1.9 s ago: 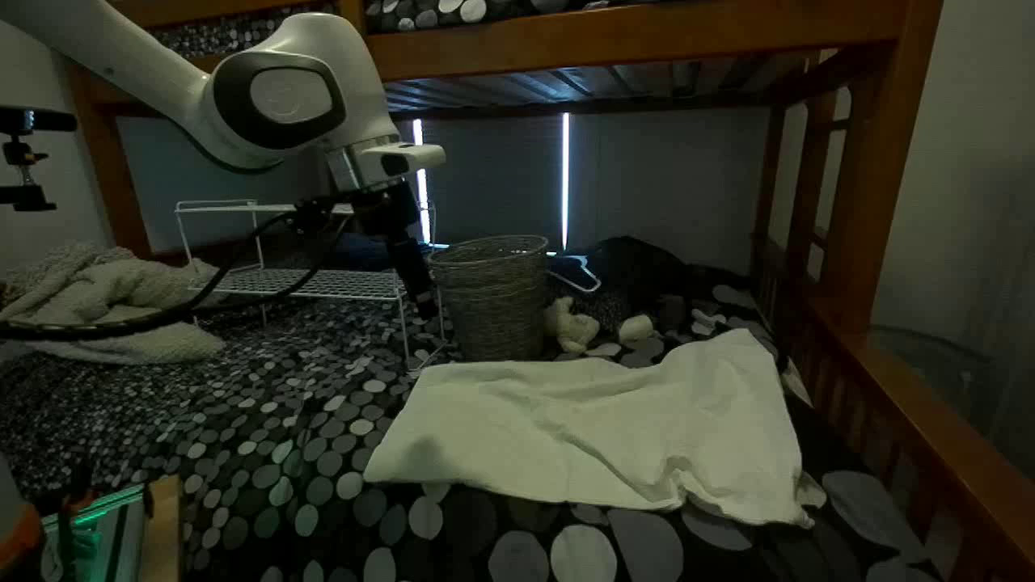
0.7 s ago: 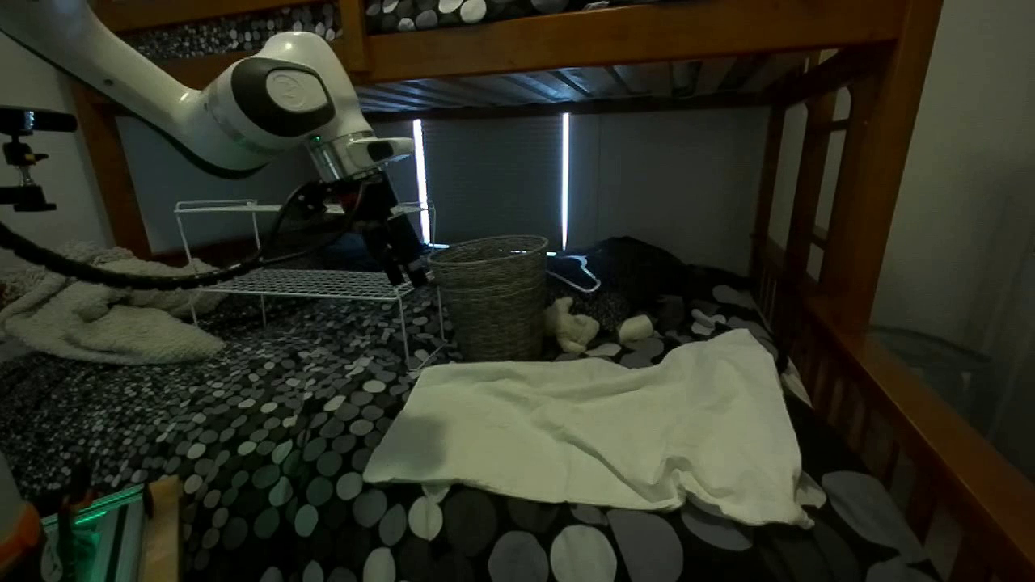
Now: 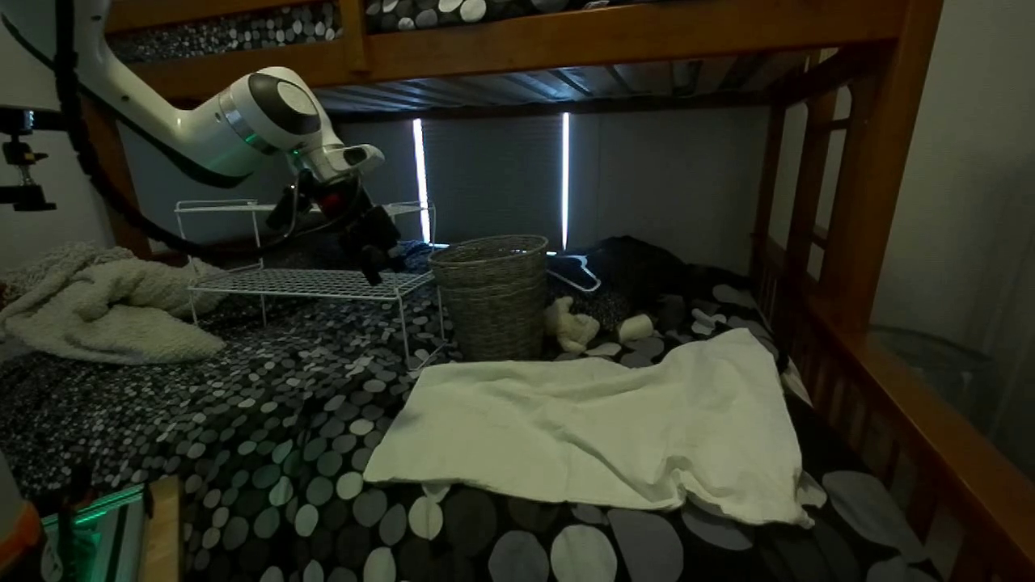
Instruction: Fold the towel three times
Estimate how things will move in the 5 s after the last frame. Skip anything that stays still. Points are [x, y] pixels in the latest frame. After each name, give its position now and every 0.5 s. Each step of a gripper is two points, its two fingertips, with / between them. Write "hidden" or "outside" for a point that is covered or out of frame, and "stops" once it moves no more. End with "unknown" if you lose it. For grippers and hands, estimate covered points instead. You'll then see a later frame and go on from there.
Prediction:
white towel: [605, 428] [605, 428] [605, 428] [605, 428] [605, 428] [605, 428] [605, 428] [605, 428] [604, 428] [599, 426] [562, 418]
gripper: [404, 270]/[381, 283] [405, 272]/[381, 285] [394, 306]/[365, 322] [393, 341]/[363, 359] [398, 338]/[368, 356] [412, 360]/[384, 382] [420, 379]/[394, 404] [429, 387]/[408, 411] [429, 401]/[422, 411] [420, 388]/[420, 389] [392, 348]/[392, 348]

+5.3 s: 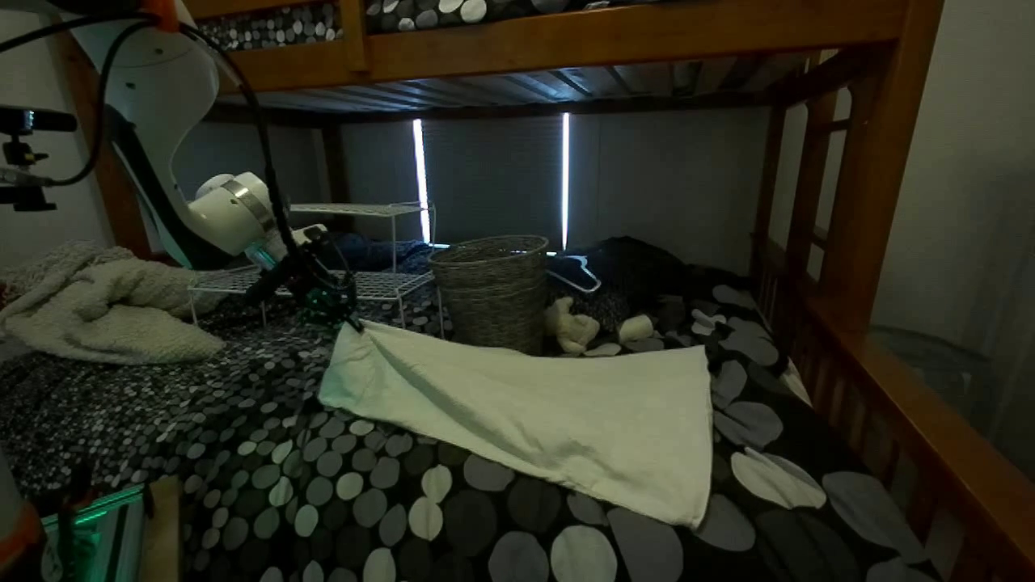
white towel: [537, 412] [516, 412] [522, 412] [531, 412] [536, 413] [565, 415] [570, 415] [578, 420] [584, 425] stops
gripper: [364, 328]/[363, 329] [342, 330]/[342, 331] [378, 341]/[378, 342] [416, 333]/[415, 333] [435, 327]/[434, 328] [542, 308]/[541, 308] [576, 309]/[576, 309] [607, 320]/[607, 320] [647, 342]/[647, 342] [670, 371]/[668, 371] [679, 353]/[658, 351]

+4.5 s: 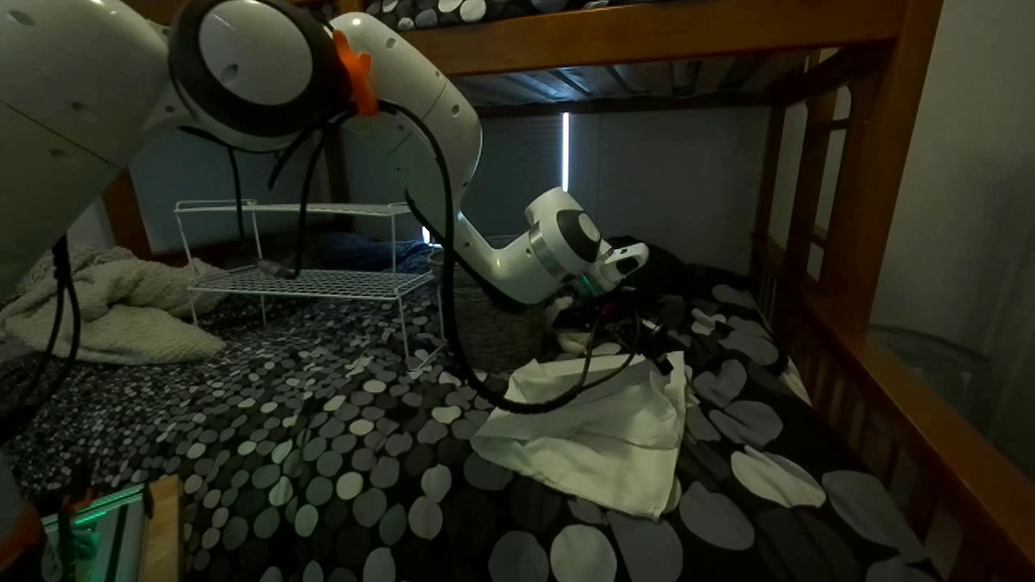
white towel: [589, 428] [589, 428] [590, 428] [590, 428] [590, 428] [590, 428] [590, 428] [590, 428] [588, 428] [575, 425] [539, 416]
gripper: [669, 370]/[668, 370] [680, 355]/[661, 354] [623, 303]/[587, 309] [593, 290]/[556, 301] [564, 311]/[527, 323] [517, 364]/[479, 378] [518, 392]/[484, 410] [538, 391]/[514, 410] [527, 401]/[520, 407] [499, 399]/[499, 399] [445, 375]/[444, 375]

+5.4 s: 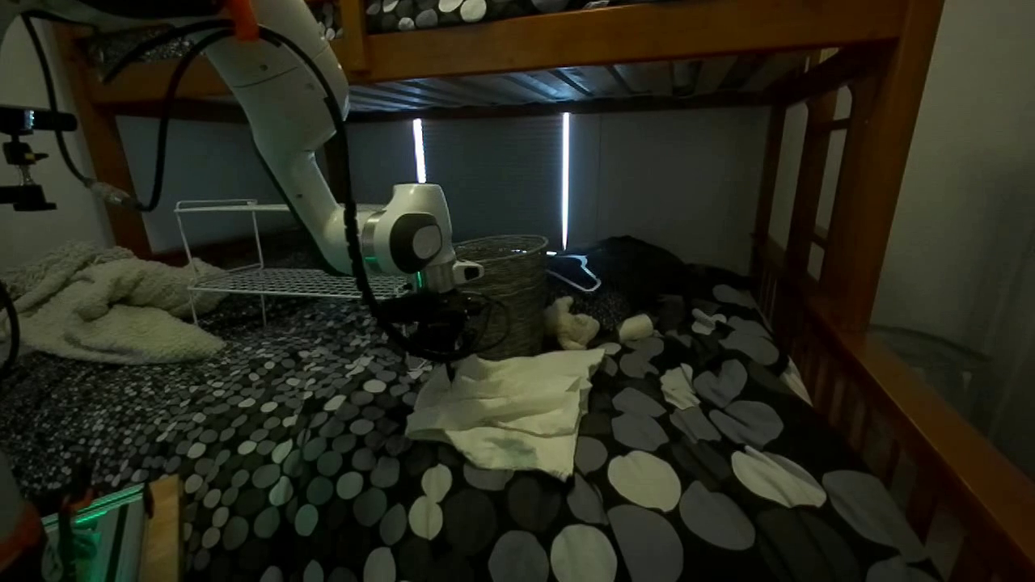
white towel: [509, 409] [525, 414] [537, 418] stops
gripper: [449, 377]/[448, 377] [526, 375]/[525, 375] [579, 383]/[578, 384] [584, 400]/[583, 401] [600, 406]/[586, 411] [594, 378]/[556, 386] [537, 397]/[502, 387] [492, 436]/[475, 406] [480, 443]/[473, 405] [503, 442]/[501, 402] [504, 408]/[502, 369]

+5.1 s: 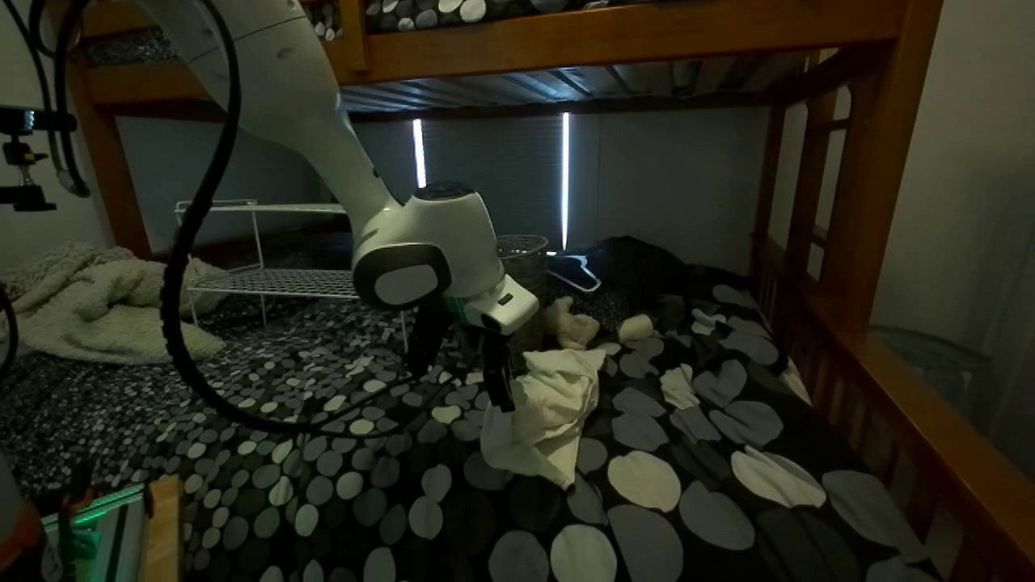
gripper: [508, 408]/[507, 369] [509, 436]/[510, 394] [507, 466]/[510, 422] [520, 471]/[523, 423] [527, 489]/[530, 439] [538, 466]/[537, 443] [527, 445]/[526, 439] [512, 462]/[511, 456] [540, 470]/[537, 465] [546, 395]/[543, 392] [512, 383]/[510, 379]

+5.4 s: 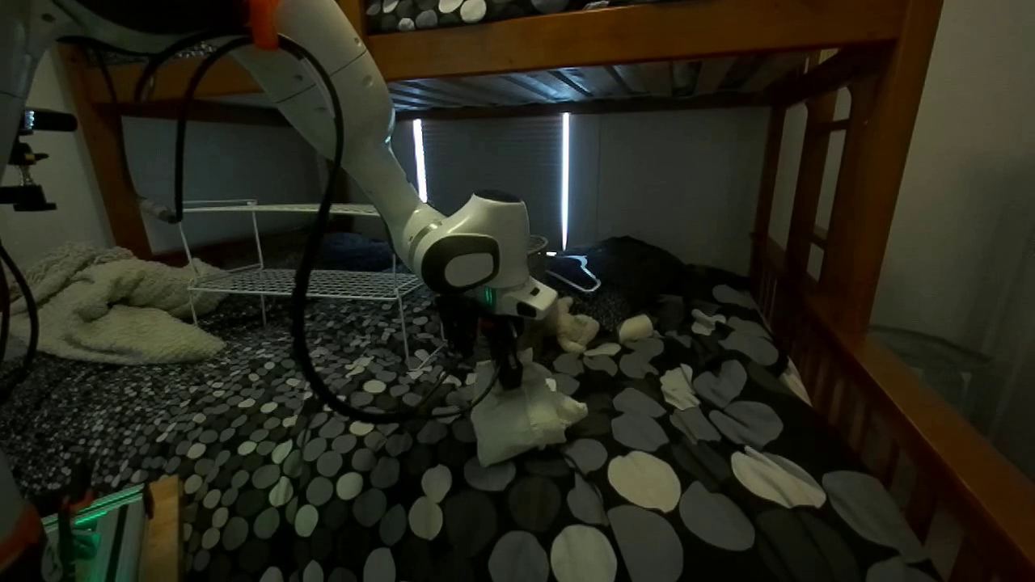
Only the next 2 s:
gripper: [506, 389]/[504, 386] [505, 402]/[499, 390] [525, 384]/[510, 357] [512, 352]/[490, 328] [503, 309]/[474, 301]

